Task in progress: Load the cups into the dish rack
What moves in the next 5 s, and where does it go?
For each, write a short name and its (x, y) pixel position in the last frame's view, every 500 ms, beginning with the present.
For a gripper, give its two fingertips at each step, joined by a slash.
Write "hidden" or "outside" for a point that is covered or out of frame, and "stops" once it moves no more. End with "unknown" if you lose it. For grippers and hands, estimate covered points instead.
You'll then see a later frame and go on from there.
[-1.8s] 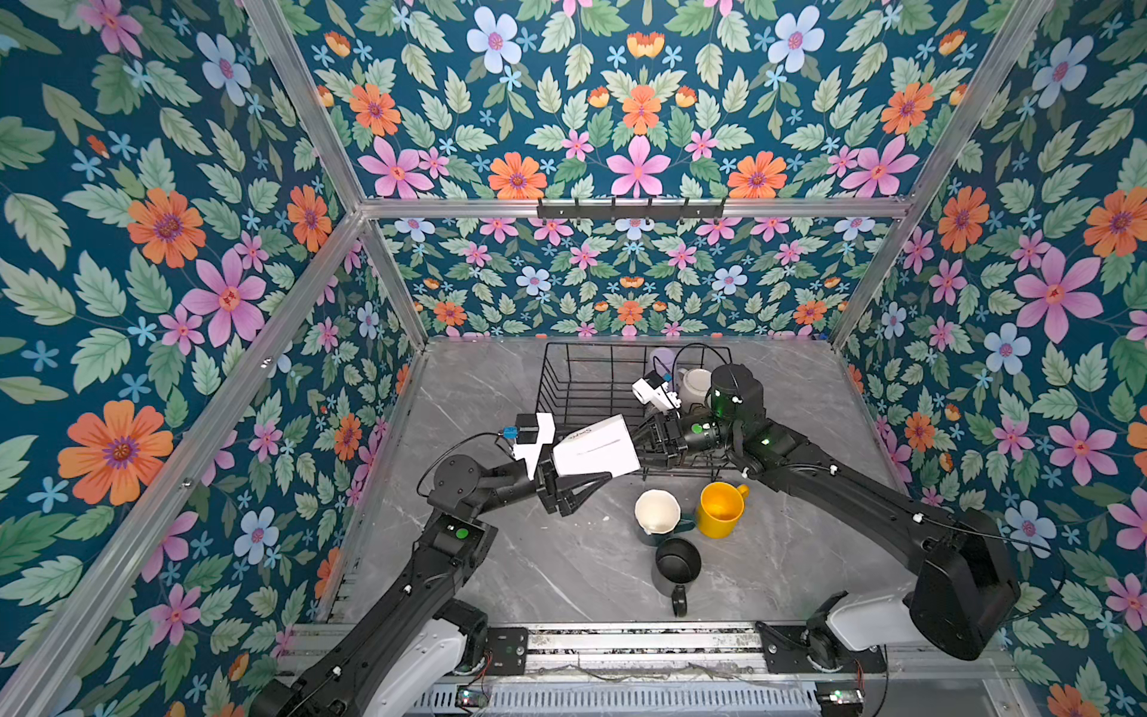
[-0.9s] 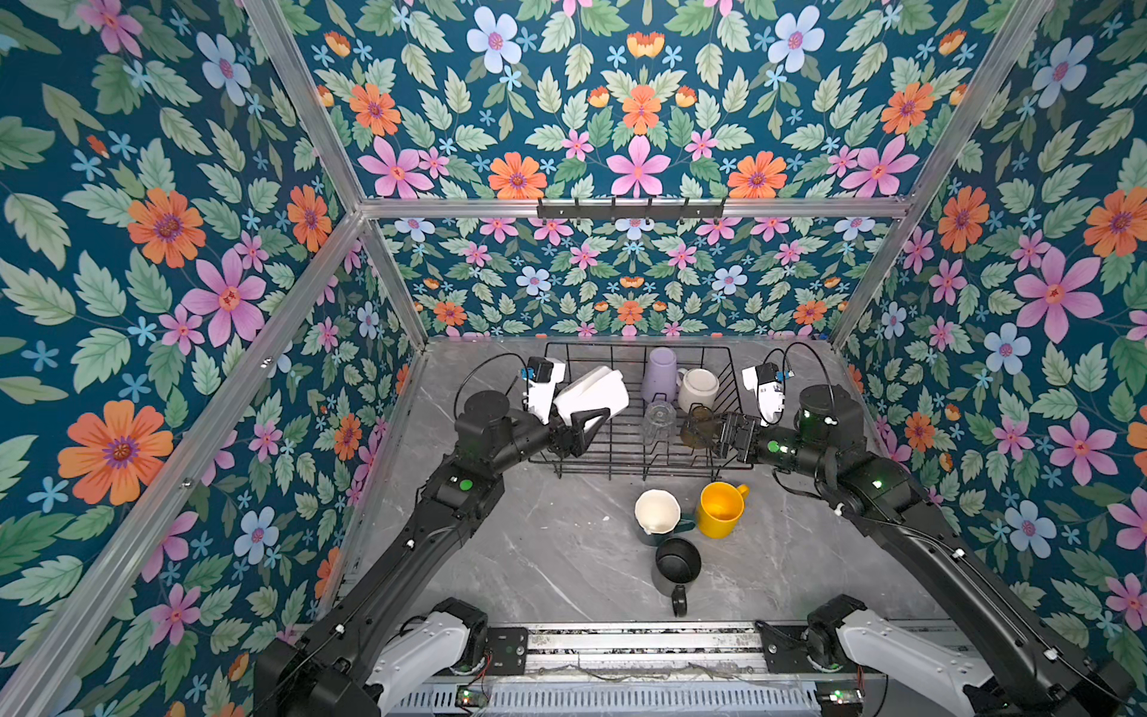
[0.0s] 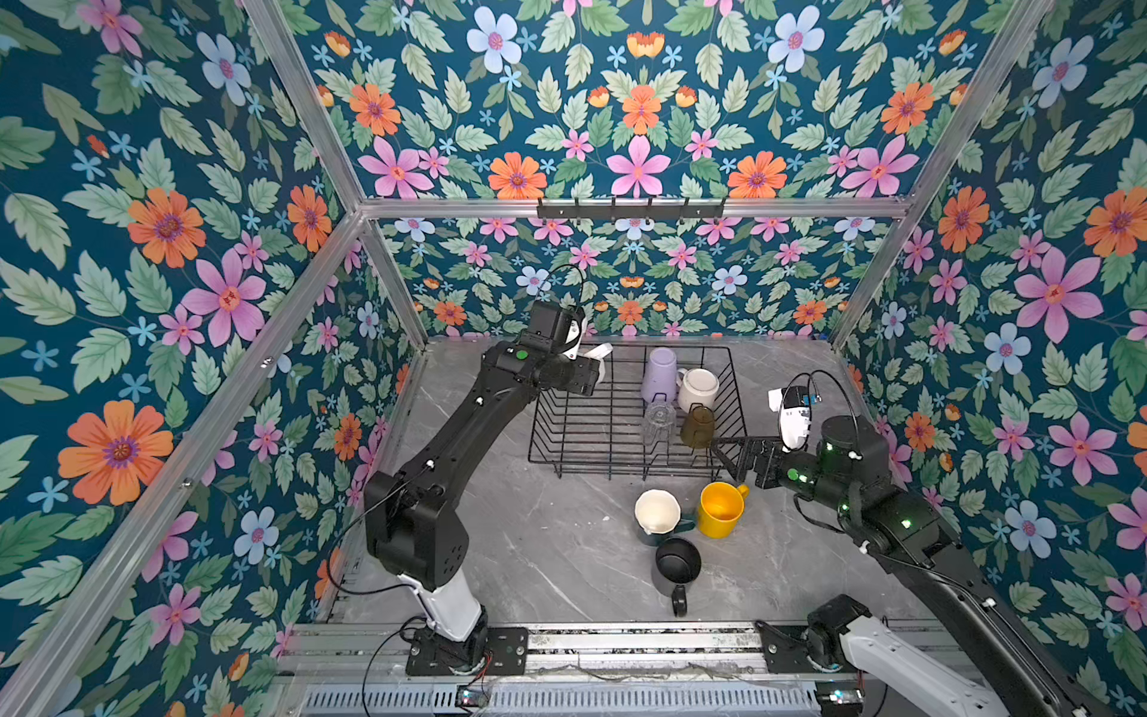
white faceted mug: (584, 366) (582, 371) (579, 378) (576, 385) stops
robot's left gripper: (563, 368)/(598, 377) (562, 371)/(594, 382) (563, 380)/(593, 392) (560, 387)/(589, 399) (559, 386)/(588, 397) (556, 385)/(589, 397) (557, 373)/(595, 386) (552, 345)/(596, 354) (538, 350)/(585, 356) (532, 355)/(579, 361) (531, 361)/(578, 366)
robot's right gripper: (710, 442)/(743, 441) (712, 455)/(744, 454) (710, 461)/(741, 462) (710, 464)/(739, 467) (709, 464)/(738, 467) (709, 463)/(738, 467) (717, 462)/(749, 469) (730, 481)/(758, 487) (729, 501)/(752, 506) (725, 502)/(744, 506) (728, 505)/(739, 506)

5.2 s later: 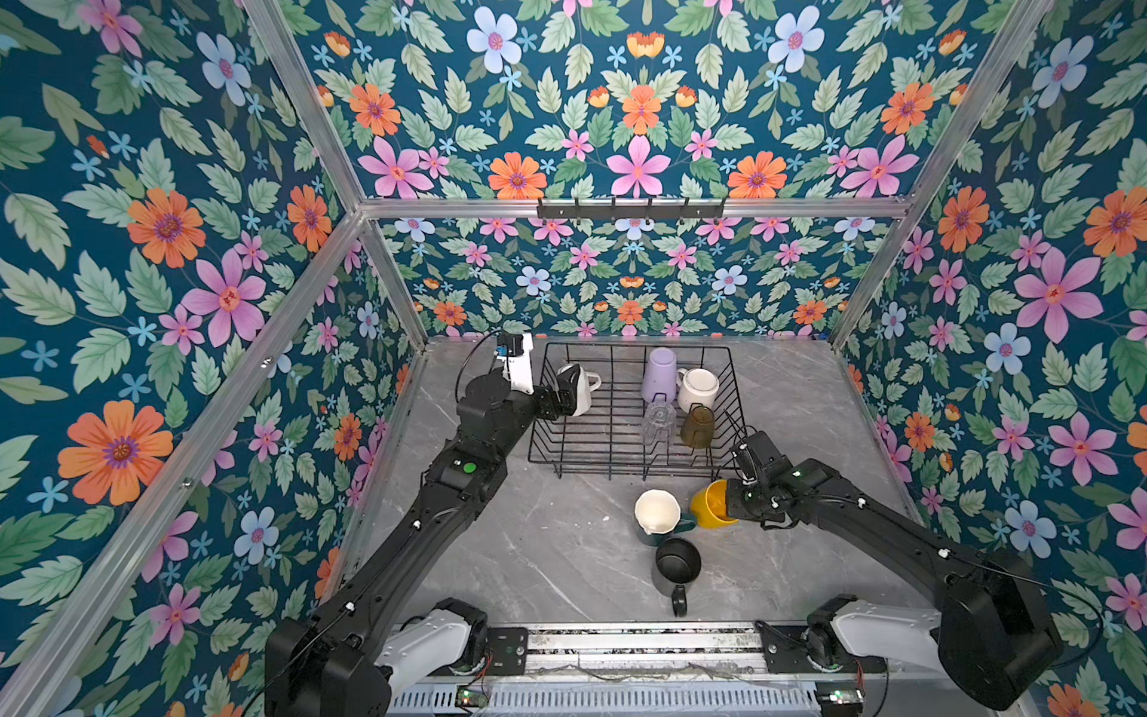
yellow mug: (715, 505) (723, 498) (718, 479) (687, 453) (665, 437) (647, 435) (635, 440) (621, 442) (614, 443) (608, 443) (604, 442)
robot's left gripper: (531, 362)/(577, 367) (531, 365)/(577, 371) (564, 378)/(601, 400) (599, 400)/(618, 444) (606, 409)/(620, 456) (608, 411)/(620, 460) (609, 411)/(620, 460) (611, 412)/(620, 462) stops
robot's right gripper: (734, 507)/(737, 508) (743, 507)/(746, 508) (740, 487)/(743, 488) (699, 458)/(701, 459) (677, 438)/(677, 439) (657, 440)/(657, 441) (644, 444)/(644, 445) (632, 446)/(632, 447) (619, 448)/(619, 449) stops

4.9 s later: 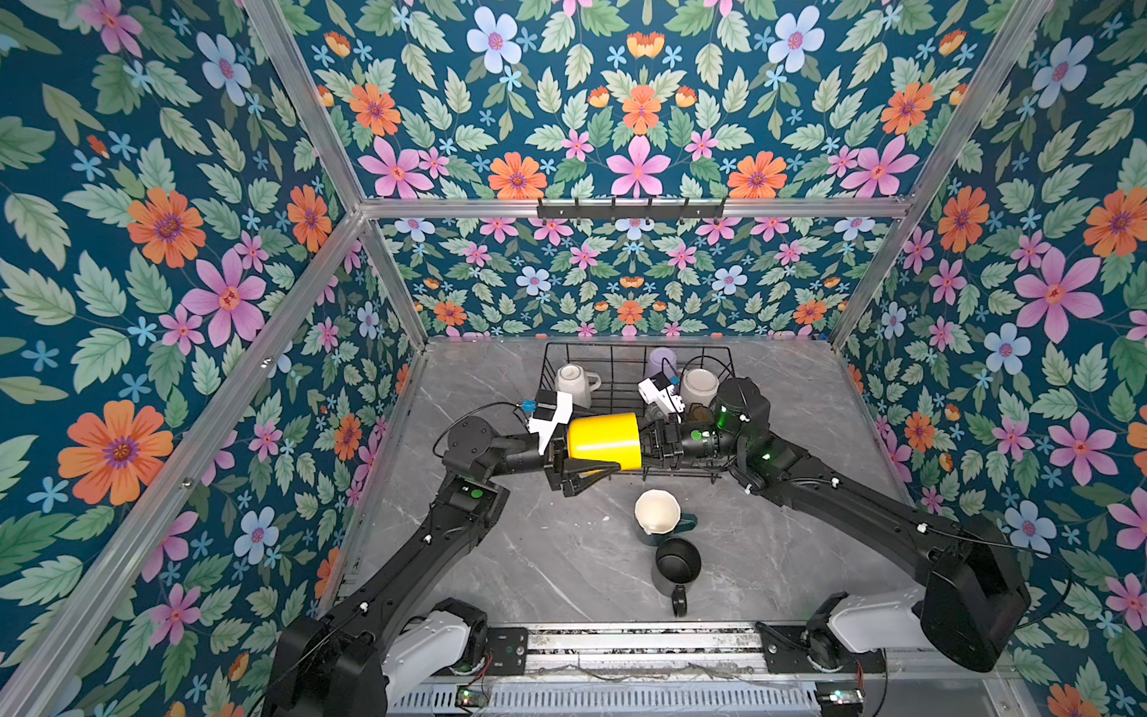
yellow mug: (604, 443) (602, 440) (602, 431) (601, 395) (606, 371) (608, 368) (610, 372) (611, 379) stops
robot's left gripper: (615, 419)/(619, 462) (613, 417)/(618, 461) (608, 409)/(618, 452) (599, 378)/(620, 408) (596, 359)/(624, 374) (598, 358)/(629, 365) (601, 365)/(634, 370) (603, 375)/(635, 380) (606, 384)/(637, 389) stops
robot's right gripper: (613, 447)/(613, 449) (612, 447)/(612, 449) (623, 444)/(624, 451) (681, 441)/(698, 446) (703, 446)/(732, 450) (707, 452)/(738, 453) (710, 456)/(743, 457) stops

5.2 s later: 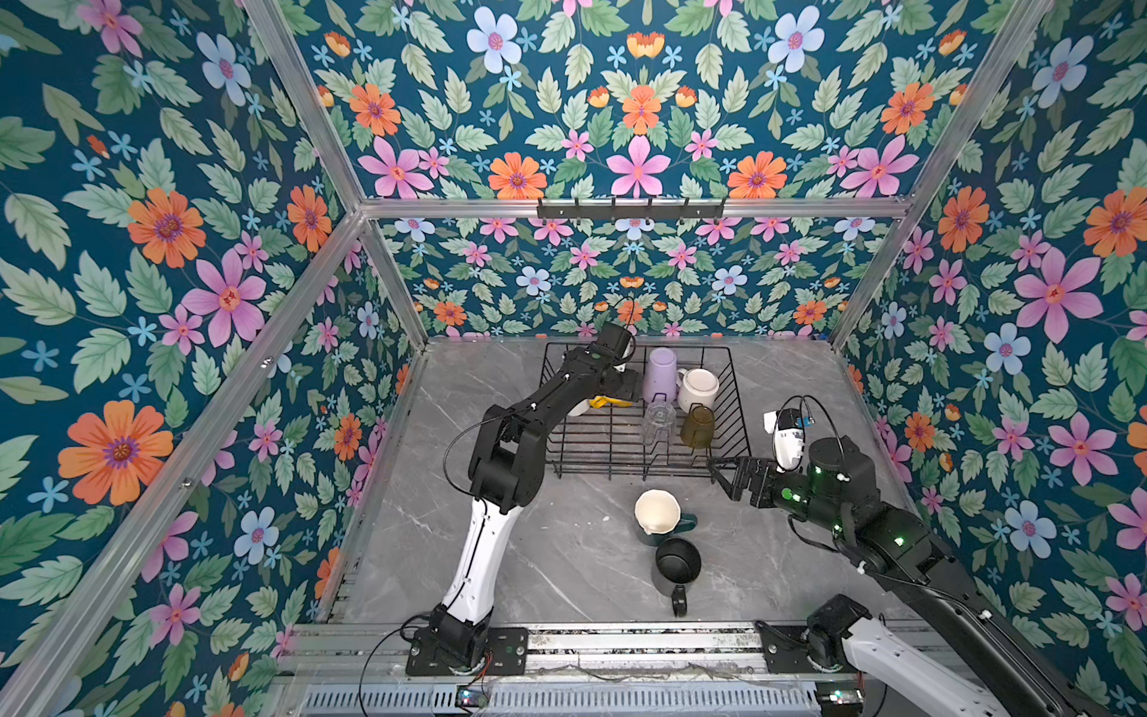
robot's left gripper: (605, 385)/(636, 390) (600, 389)/(631, 395) (602, 392)/(633, 398) (602, 390)/(634, 397) (601, 391)/(635, 398) (598, 391)/(634, 400) (595, 383)/(633, 390) (576, 364)/(620, 370) (539, 372)/(587, 376) (514, 388)/(564, 387) (509, 390)/(559, 389)
robot's right gripper: (707, 463)/(740, 465) (707, 462)/(739, 464) (706, 462)/(738, 464) (706, 462)/(738, 464) (706, 462)/(738, 464) (707, 463)/(739, 466) (703, 473)/(734, 474) (682, 493)/(711, 488) (668, 506)/(692, 498) (665, 509)/(680, 503) (666, 506)/(667, 505)

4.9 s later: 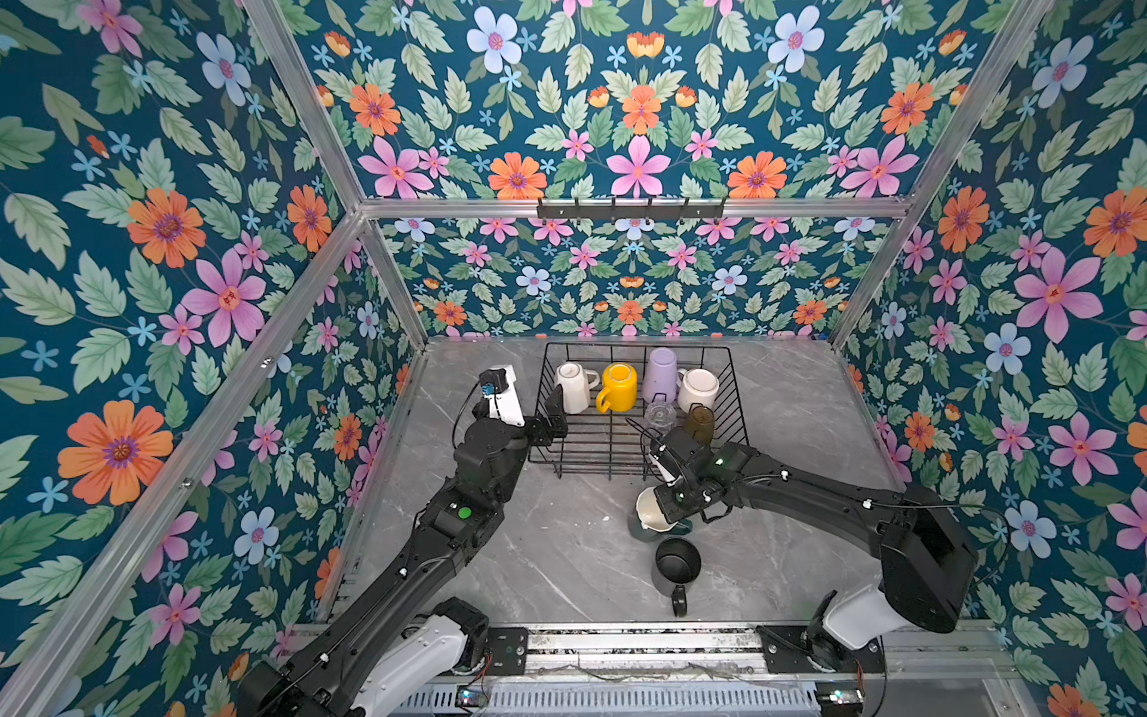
teal mug with cream interior: (656, 514) (656, 502) (669, 477) (667, 447) (660, 446) (648, 454) (636, 456) (624, 457) stops
robot's left gripper: (510, 389)/(560, 388) (501, 394)/(551, 391) (530, 390)/(577, 402) (600, 407)/(626, 449) (613, 416)/(631, 462) (621, 422)/(633, 471) (624, 426)/(634, 475) (627, 427)/(635, 475) stops
robot's right gripper: (666, 507)/(670, 506) (666, 495)/(669, 494) (685, 473)/(688, 472) (682, 442)/(683, 443) (671, 444)/(671, 444) (658, 450)/(658, 450) (647, 451)/(646, 451) (634, 451)/(634, 451) stops

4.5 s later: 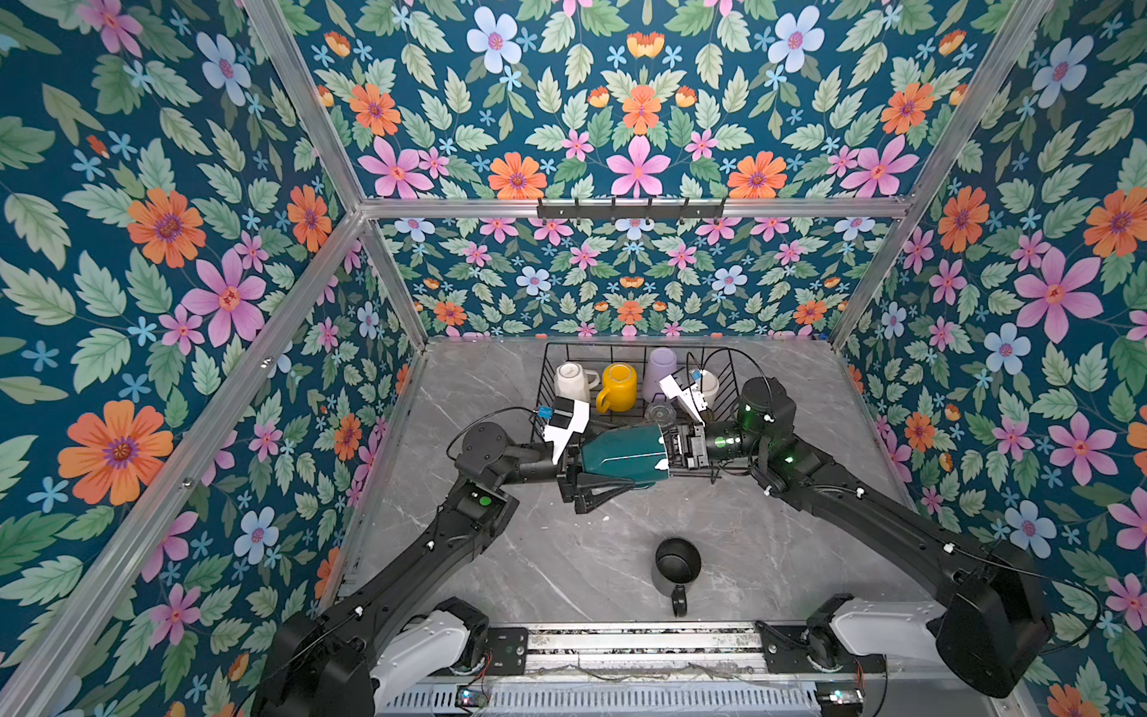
teal mug with cream interior: (625, 455) (625, 454) (624, 452) (620, 446) (622, 450) (622, 443) (607, 425) (593, 407) (583, 401) (579, 414) (575, 423)
robot's left gripper: (631, 431)/(634, 481) (631, 432)/(634, 481) (631, 430)/(634, 478) (629, 429)/(633, 469) (628, 429)/(633, 470) (624, 423)/(633, 463) (604, 395)/(630, 422) (574, 385)/(609, 400) (564, 395)/(598, 409) (563, 408)/(596, 422) (565, 417)/(596, 431)
robot's right gripper: (633, 449)/(633, 449) (632, 448)/(632, 448) (629, 446)/(629, 446) (626, 443)/(626, 443) (624, 446)/(624, 446) (647, 437)/(648, 438) (683, 439)/(700, 438) (688, 442)/(711, 440) (690, 448)/(716, 446) stops

